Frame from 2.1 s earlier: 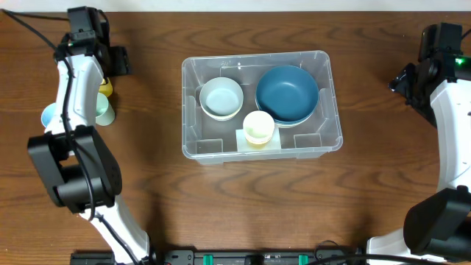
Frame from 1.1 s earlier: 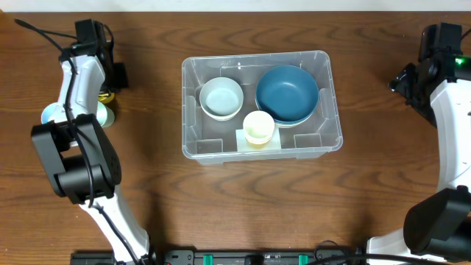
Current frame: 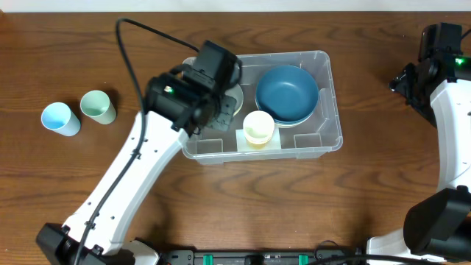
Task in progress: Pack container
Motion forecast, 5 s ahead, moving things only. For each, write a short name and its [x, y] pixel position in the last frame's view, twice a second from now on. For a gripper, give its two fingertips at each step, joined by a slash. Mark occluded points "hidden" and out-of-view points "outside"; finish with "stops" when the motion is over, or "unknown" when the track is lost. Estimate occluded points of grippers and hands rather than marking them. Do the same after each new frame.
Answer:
robot's left gripper: [216, 110]/[217, 110] [214, 138]/[215, 138] [214, 141]/[215, 141] [216, 146]/[217, 146] [210, 145]/[224, 149] [208, 114]/[227, 119] [120, 70]/[147, 67] [88, 85]/[109, 78] [100, 93]/[120, 89] [109, 111]/[117, 109] [116, 107]/[117, 107]

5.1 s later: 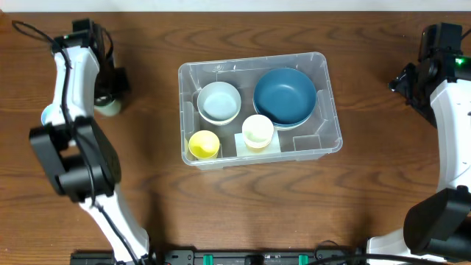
mint green cup: [104, 100] hidden hidden [199, 136] [200, 138] [203, 142] stops
light blue cup: [60, 119] [60, 119] [60, 119] [60, 119] [60, 119] [60, 119] [60, 119] [63, 120] [69, 121] [74, 123] [135, 101]
robot's left gripper: [120, 97]/[120, 97] [195, 89]/[196, 89] [215, 126]/[216, 127] [212, 137]/[213, 137] [205, 135]/[221, 138] [149, 76]/[173, 76] [38, 93]/[58, 80] [58, 101]/[74, 91] [70, 113]/[85, 103] [82, 116]/[82, 116] [126, 59]/[126, 59]

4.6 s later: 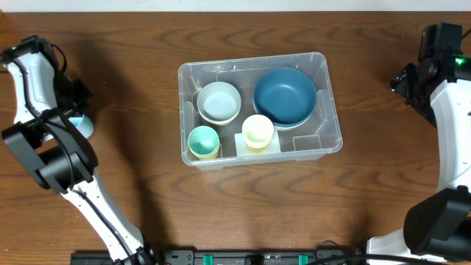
light blue cup: [75, 123] [150, 96] [190, 104] [197, 124] [199, 132] [202, 138] stops
robot's left gripper: [86, 114]/[87, 114] [151, 55]/[151, 55] [221, 116]/[222, 116] [210, 129]/[211, 129] [211, 133]/[212, 133] [202, 131]/[223, 138] [195, 129]/[223, 138] [143, 140]/[192, 160] [94, 188]/[148, 213] [52, 188]/[113, 186] [103, 148]/[151, 150]

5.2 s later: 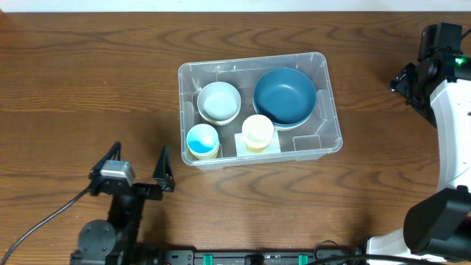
robot's left gripper: [120, 141]/[165, 145] [135, 146]/[175, 150] [140, 149]/[178, 153] stops
robot's right gripper: [405, 89]/[436, 116] [405, 89]/[436, 116] [405, 89]/[436, 116] [405, 89]/[436, 116] [405, 89]/[436, 116] [394, 87]/[426, 112] [349, 38]/[389, 55] [360, 97]/[403, 99] [345, 137]/[386, 133] [339, 147]/[380, 141] [338, 150]/[379, 145]

